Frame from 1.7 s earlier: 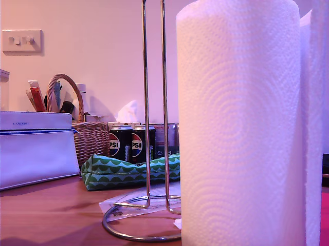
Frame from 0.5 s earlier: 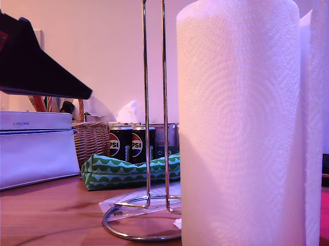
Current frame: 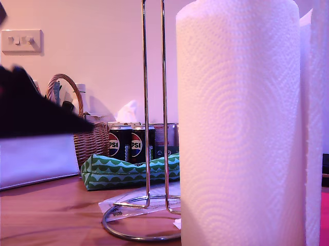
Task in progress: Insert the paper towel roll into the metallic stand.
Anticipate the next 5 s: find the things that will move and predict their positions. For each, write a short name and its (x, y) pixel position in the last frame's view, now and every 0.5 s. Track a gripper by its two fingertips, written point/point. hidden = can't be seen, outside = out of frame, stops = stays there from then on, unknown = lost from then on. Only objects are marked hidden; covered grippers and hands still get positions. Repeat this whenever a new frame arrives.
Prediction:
left gripper: (94, 128)/(91, 127) (124, 149)/(118, 146) (150, 169)/(140, 164) (159, 184)/(149, 177) (159, 186)/(155, 183) stops

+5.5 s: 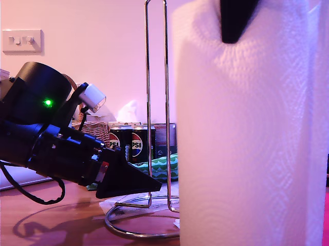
white paper towel roll: (246, 129) (249, 92) (231, 28) (213, 14) (201, 7) (197, 6) (199, 6) (236, 8) (236, 5) (222, 3) (232, 5)
chrome wire towel stand: (158, 121) (159, 121) (159, 120) (158, 118) (157, 118) (158, 118) (158, 115) (153, 105) (141, 88) (128, 98) (119, 99)
left gripper: (161, 187)/(157, 184) (162, 186)/(158, 184) (162, 186)/(158, 183) (161, 185)/(157, 182) (160, 184)/(156, 182) (160, 185)/(157, 182) (159, 182)/(156, 180) (149, 172)/(146, 170) (133, 149)/(131, 147) (110, 150)/(110, 147) (97, 147)/(97, 144)
right gripper: (230, 42)/(231, 41) (242, 39)/(243, 38) outside outside outside outside outside outside outside outside outside

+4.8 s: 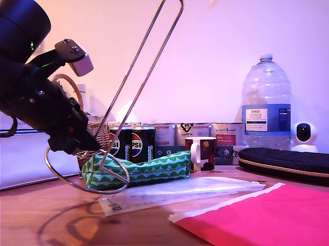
white paper towel roll: (212, 3) (250, 8) (240, 10) (238, 10) (232, 10) (232, 10) (248, 8) (256, 5) (263, 5) (270, 7) (275, 10)
chrome wire towel stand: (120, 98) (118, 100) (121, 98) (130, 98) (138, 98) (146, 92) (149, 78) (146, 70) (140, 66) (134, 71) (131, 74)
left gripper: (99, 148)/(100, 145) (94, 145)/(95, 142) (96, 140)/(96, 137) (99, 133)/(99, 130) (105, 129)/(105, 126) (117, 127)/(116, 124) (123, 120)/(121, 117) (121, 109)/(119, 106) (115, 102)/(113, 99) (110, 107)/(107, 104) (109, 112)/(106, 109)

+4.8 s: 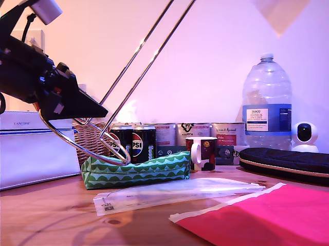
white paper towel roll: (280, 10) (268, 10) (256, 10) (221, 10) (217, 12) (225, 19) (228, 27) (235, 31) (220, 31) (186, 33) (185, 33)
chrome wire towel stand: (131, 76) (131, 71) (132, 67) (144, 58) (167, 64) (185, 84) (201, 97) (227, 100) (215, 103) (181, 109) (184, 108)
pink plastic mailer bag: (266, 216) (266, 216) (266, 216) (266, 216) (266, 216) (266, 216) (272, 215) (275, 215) (267, 215) (254, 220) (254, 220)
left gripper: (106, 114)/(104, 111) (112, 109)/(110, 106) (118, 103)/(116, 100) (128, 95)/(125, 92) (150, 99)/(146, 97) (167, 125)/(163, 123) (170, 148)/(165, 145) (171, 159)/(162, 154) (168, 127)/(154, 126) (131, 106)/(122, 105) (119, 112)/(109, 111)

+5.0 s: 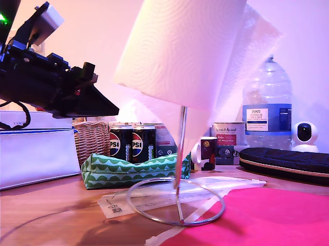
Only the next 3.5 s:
white paper towel roll: (185, 33) (171, 76) (156, 119) (155, 128) stops
chrome wire towel stand: (184, 108) (172, 113) (159, 118) (161, 119) (164, 118) stops
left gripper: (119, 112)/(109, 111) (110, 97)/(102, 97) (101, 82)/(95, 83) (102, 80)/(96, 81) (95, 80)/(90, 80) (71, 86)/(67, 86) (50, 92)/(47, 92) (34, 72)/(32, 71)
right gripper: outside outside outside outside outside (243, 46)/(246, 44) (291, 28)/(294, 28) outside

